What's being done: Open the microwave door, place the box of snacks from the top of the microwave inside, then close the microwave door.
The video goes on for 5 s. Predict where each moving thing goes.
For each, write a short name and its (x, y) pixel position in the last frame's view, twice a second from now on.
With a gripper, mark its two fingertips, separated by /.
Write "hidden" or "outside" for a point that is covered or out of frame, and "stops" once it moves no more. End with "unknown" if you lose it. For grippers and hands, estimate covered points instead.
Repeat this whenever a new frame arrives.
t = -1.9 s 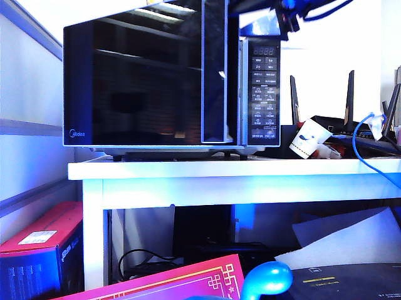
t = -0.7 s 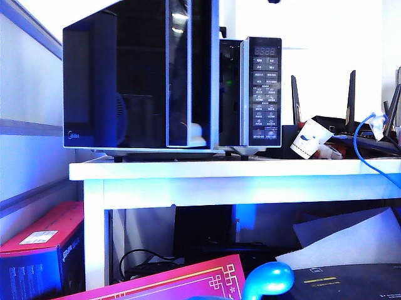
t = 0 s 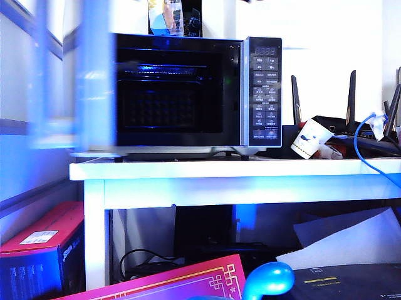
black microwave door: (85, 70) (46, 70) (48, 70) (55, 70) stops
robot's left gripper: outside outside outside outside outside outside (161, 13)/(200, 8) (157, 5)/(196, 1) (153, 11)/(191, 6) (147, 15)/(185, 11) (150, 16)/(187, 11)

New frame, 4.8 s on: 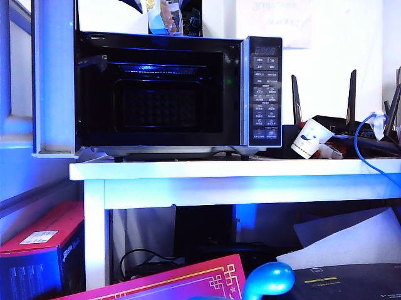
white and blue snack box: (165, 15) (164, 15) (164, 15) (164, 16) (169, 16) (177, 12) (189, 5) hidden hidden hidden hidden
robot's left gripper: (146, 15)/(184, 11) (152, 14)/(189, 8) (155, 29)/(191, 22) (156, 29)/(191, 22) (157, 24)/(191, 16) (169, 22)/(185, 18) outside outside outside outside outside

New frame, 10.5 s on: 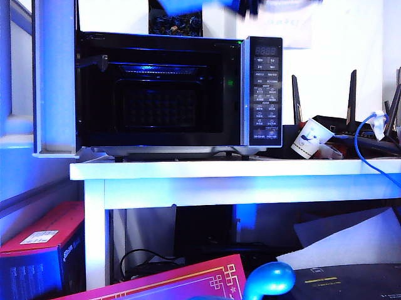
white and blue snack box: (194, 1) (193, 19) (175, 57) (170, 88) (168, 105) (165, 111) (165, 119) (166, 121) (167, 121) (167, 121) (163, 122)
robot's right gripper: outside (192, 6)/(202, 25) (166, 41)/(181, 56) (166, 100)/(185, 106) (157, 101)/(177, 106) (157, 111)/(176, 116) (149, 100)/(177, 106) (156, 100)/(186, 107) (178, 94)/(190, 97) (179, 120)/(179, 120) (175, 130)/(176, 130)

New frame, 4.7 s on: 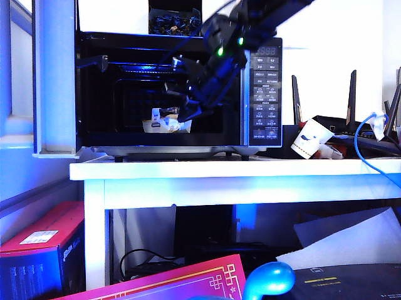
black microwave door: (58, 70) (56, 70) (72, 70) (114, 71) (127, 73) (137, 75) (150, 78) (162, 82) (164, 85) stops
white and blue snack box: (167, 121) (161, 122) (157, 122) (165, 122) (165, 122) hidden hidden hidden hidden hidden hidden
robot's left gripper: outside outside outside outside outside outside (125, 24)/(125, 24) outside (215, 24)/(215, 24) (225, 45)/(226, 45) (221, 43)/(221, 43)
robot's right gripper: (177, 121)/(178, 121) (173, 129)/(174, 129) (171, 124)/(171, 124) (175, 105)/(175, 105) (196, 72)/(196, 72) outside outside outside outside outside outside

